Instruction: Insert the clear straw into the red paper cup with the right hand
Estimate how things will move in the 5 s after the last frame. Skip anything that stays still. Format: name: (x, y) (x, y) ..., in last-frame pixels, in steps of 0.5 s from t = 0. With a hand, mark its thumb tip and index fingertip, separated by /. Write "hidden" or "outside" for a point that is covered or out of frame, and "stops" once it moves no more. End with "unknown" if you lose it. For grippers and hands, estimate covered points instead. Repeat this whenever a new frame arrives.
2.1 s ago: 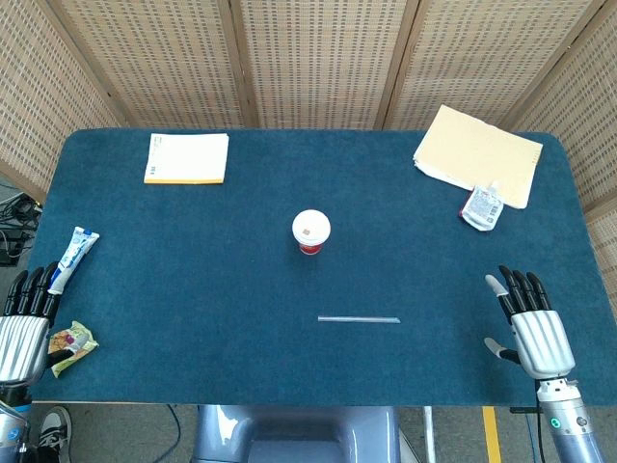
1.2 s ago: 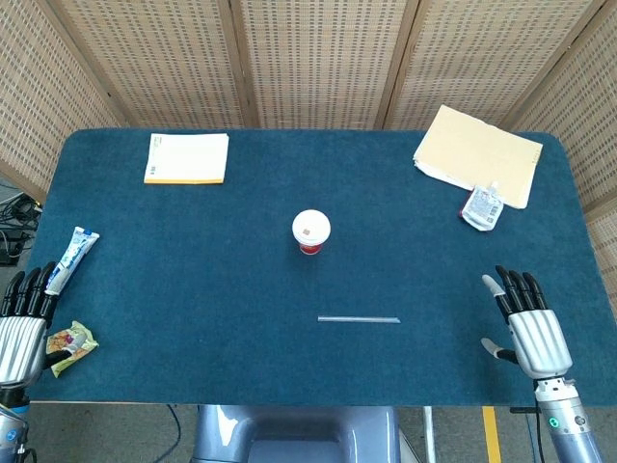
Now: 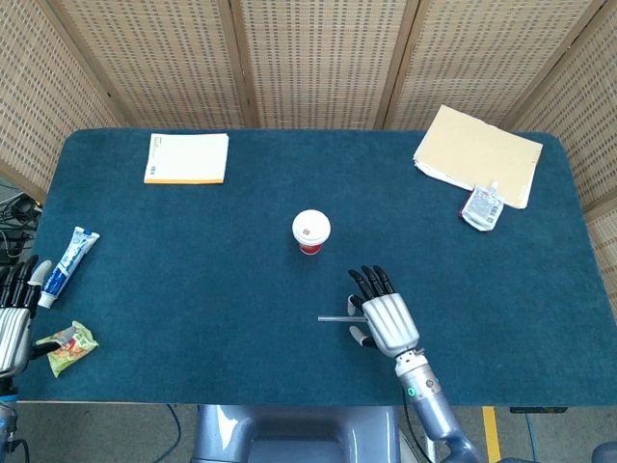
clear straw: (359, 319) (359, 319) (359, 319) (359, 319) (359, 319) (357, 318) (355, 314) (353, 288) (347, 236) (343, 185) (333, 187)
left robot hand: (74, 329)/(49, 261) (72, 327)/(47, 259) (73, 325)/(49, 258) (75, 325)/(51, 258) (76, 326)/(53, 258) (74, 325)/(51, 258) (73, 325)/(50, 258) (73, 325)/(48, 258) (79, 322)/(56, 255) (82, 311)/(60, 245) (83, 310)/(60, 245)
right robot hand: (352, 328)/(350, 313) (343, 322)/(342, 310) (338, 322)/(337, 310) (341, 322)/(339, 312) (342, 322)/(341, 313) (340, 321)/(339, 315) (339, 318)/(338, 312) (341, 289)/(341, 282) (341, 234)/(340, 226) (341, 181)/(342, 172) (331, 183)/(332, 176)

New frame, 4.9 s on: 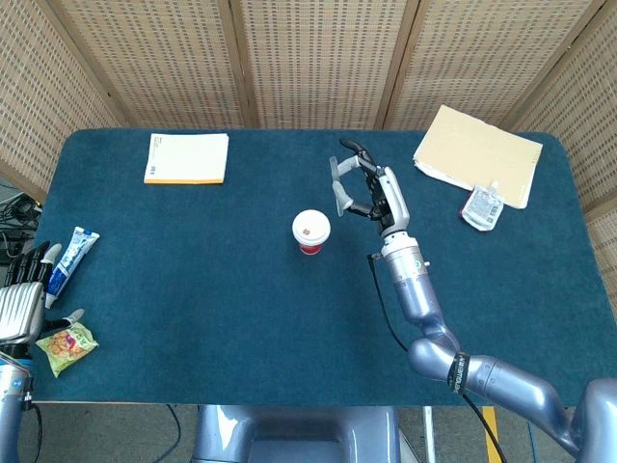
clear straw: (336, 186) (317, 192) (307, 198) (304, 203) stops
right robot hand: (335, 182)/(335, 175) (317, 188)/(316, 180) (306, 193)/(305, 185) (303, 197)/(302, 189) (303, 199)/(303, 191) stops

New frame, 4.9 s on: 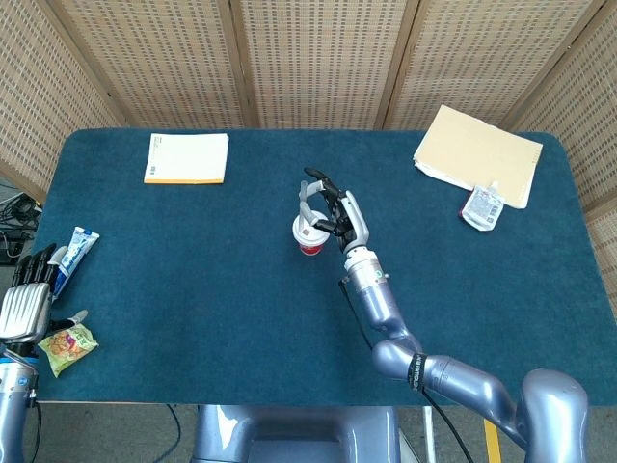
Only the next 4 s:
clear straw: (303, 207) (304, 206) (308, 205) (311, 207) (312, 210) (313, 214) hidden hidden hidden
right robot hand: (302, 204)/(302, 195) (305, 201)/(304, 192) (308, 201)/(307, 193) (312, 202)/(311, 195) (312, 205)/(311, 198) (314, 209)/(313, 202) (304, 229)/(308, 196) (324, 234)/(331, 186) (335, 237)/(345, 180)

